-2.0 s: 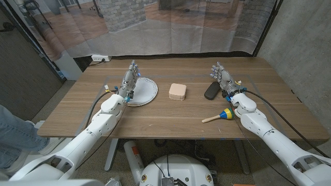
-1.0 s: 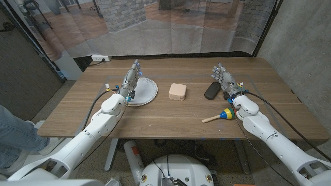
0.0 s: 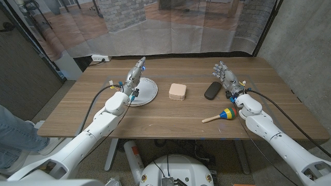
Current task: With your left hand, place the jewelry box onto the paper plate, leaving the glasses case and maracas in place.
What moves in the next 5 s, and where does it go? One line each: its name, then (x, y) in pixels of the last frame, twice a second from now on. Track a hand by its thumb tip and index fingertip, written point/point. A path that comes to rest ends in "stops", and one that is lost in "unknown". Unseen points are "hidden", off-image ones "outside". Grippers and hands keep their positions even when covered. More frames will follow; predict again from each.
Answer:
left robot hand: (144, 57)/(144, 60) (149, 57)/(147, 57) (156, 57)/(152, 55) (162, 58)/(158, 54) (168, 61)/(163, 54) (173, 63)/(167, 55) (176, 66)/(170, 57) (179, 70)/(173, 59) (181, 74)/(175, 61) (182, 77)/(176, 63) (184, 79)/(177, 64)

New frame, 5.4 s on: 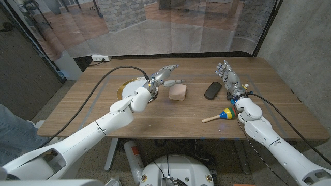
left robot hand: (185, 81)/(178, 66) (184, 84)/(181, 68) (186, 87)/(185, 70) (187, 89)/(185, 73) (187, 90)/(185, 74) (186, 92)/(185, 76) (186, 95)/(186, 79) (186, 96)/(185, 81) (185, 97)/(185, 82) stops

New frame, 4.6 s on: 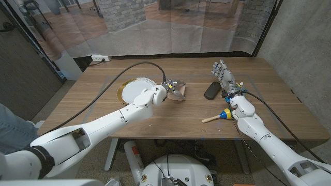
beige jewelry box: (176, 92) (176, 91) (175, 90) (175, 88) (173, 86) (171, 84) (170, 84) (169, 84) (166, 84) (162, 84) (158, 84)
left robot hand: (184, 98)/(185, 83) (184, 98)/(184, 83) (183, 96)/(183, 81) (183, 94)/(183, 79) (182, 91)/(182, 76) (180, 90)/(179, 74) (179, 90)/(179, 74) (177, 91)/(177, 74) (174, 91)/(174, 74) (171, 91)/(171, 74) (167, 90)/(166, 73)

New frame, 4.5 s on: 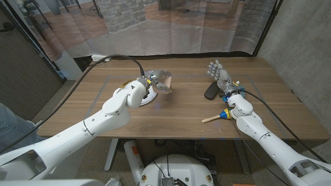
beige jewelry box: (162, 84) (158, 84) (153, 83) (149, 82) (146, 82) (143, 82) (140, 82) (137, 83) (134, 84) stops
left robot hand: (171, 91)/(171, 74) (167, 90)/(166, 73) (163, 88)/(161, 72) (159, 86)/(156, 71) (156, 86)/(153, 72) (154, 86)/(151, 72) (151, 86)/(147, 72) (148, 87)/(144, 73) (144, 87)/(140, 73) stops

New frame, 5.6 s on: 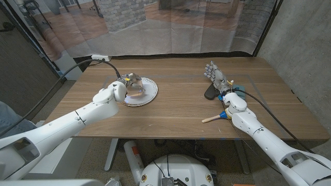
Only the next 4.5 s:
left robot hand: (144, 90)/(141, 78) (144, 92)/(141, 79) (143, 92)/(141, 81) (142, 92)/(141, 81) (142, 91)/(140, 80) (144, 91)/(140, 80) (146, 90)/(140, 79) (148, 89)/(140, 78) (148, 86)/(140, 75) (148, 83)/(140, 73)

